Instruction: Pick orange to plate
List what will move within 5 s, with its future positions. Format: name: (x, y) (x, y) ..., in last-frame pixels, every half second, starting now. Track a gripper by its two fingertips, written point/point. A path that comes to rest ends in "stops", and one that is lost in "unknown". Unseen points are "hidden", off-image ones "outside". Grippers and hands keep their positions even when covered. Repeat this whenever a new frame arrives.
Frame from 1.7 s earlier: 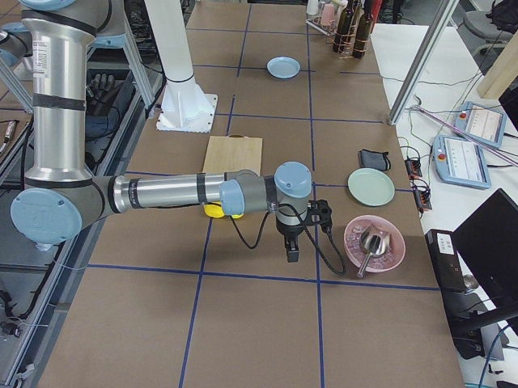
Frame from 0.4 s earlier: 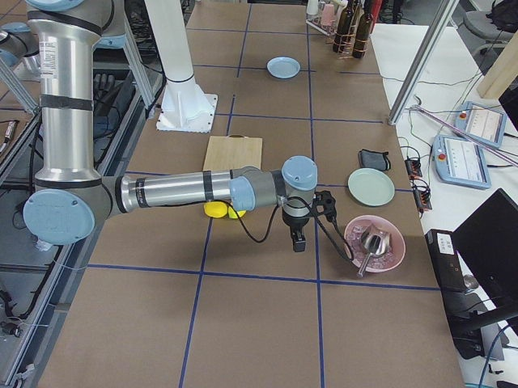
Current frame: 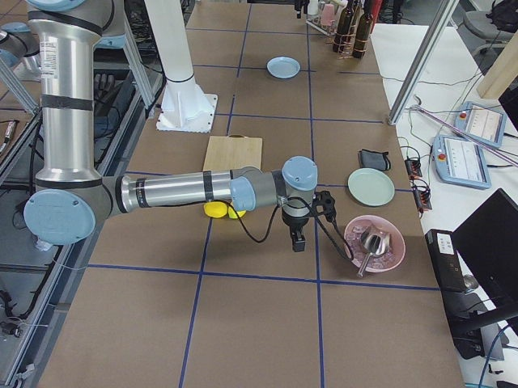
light blue plate: (283, 67) (283, 67) (283, 67) (283, 68) (283, 68) (288, 83) (298, 104) (296, 110) (294, 115) stops
robot's left gripper: (307, 10)/(300, 15) (291, 36)/(288, 41) (281, 53)/(281, 57) (280, 59)/(280, 61) (281, 60)/(281, 60) (290, 66)/(290, 66) (296, 91)/(296, 91) (290, 103)/(290, 103) (290, 98)/(291, 102) (297, 63)/(294, 70) (306, 22)/(301, 29)
robot's right gripper: (291, 222)/(296, 247) (290, 223)/(295, 248) (288, 224)/(294, 249) (288, 225)/(294, 250) (288, 225)/(294, 250) (289, 224)/(294, 249) (289, 224)/(294, 249) (289, 224)/(294, 249) (289, 223)/(294, 248) (293, 202)/(301, 226) (300, 184)/(308, 207)

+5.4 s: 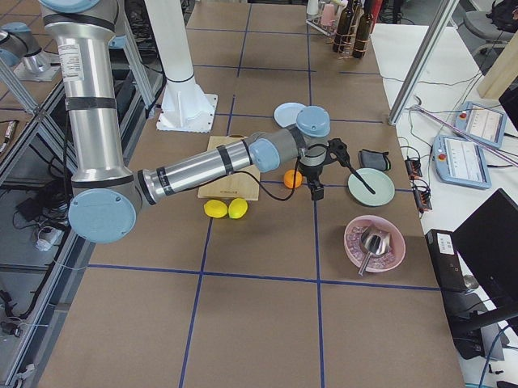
orange: (292, 179) (292, 179) (292, 179) (292, 178) (292, 178) (291, 176) (292, 152) (293, 128) (294, 108) (294, 110) (294, 112)
robot's left gripper: (298, 1)/(292, 8) outside stops
robot's right gripper: (304, 177)/(314, 199) (304, 172)/(314, 192) (304, 164)/(312, 183) (298, 165)/(305, 181) (291, 169)/(298, 185) (288, 172)/(295, 186) (296, 147)/(301, 159) (299, 113)/(301, 123) (293, 106)/(294, 115) stops

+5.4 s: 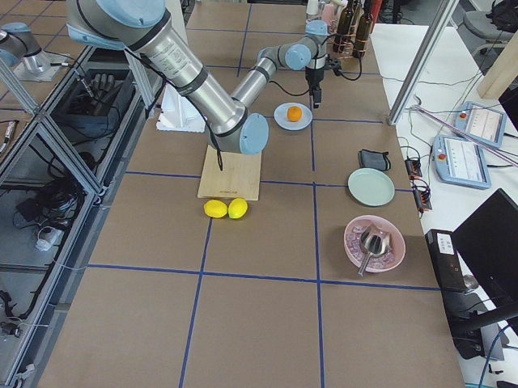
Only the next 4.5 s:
robot's right gripper: (307, 98)/(311, 109) (328, 123)/(339, 138) (330, 183)/(347, 204) (293, 243)/(301, 271) (276, 254)/(280, 283) stops

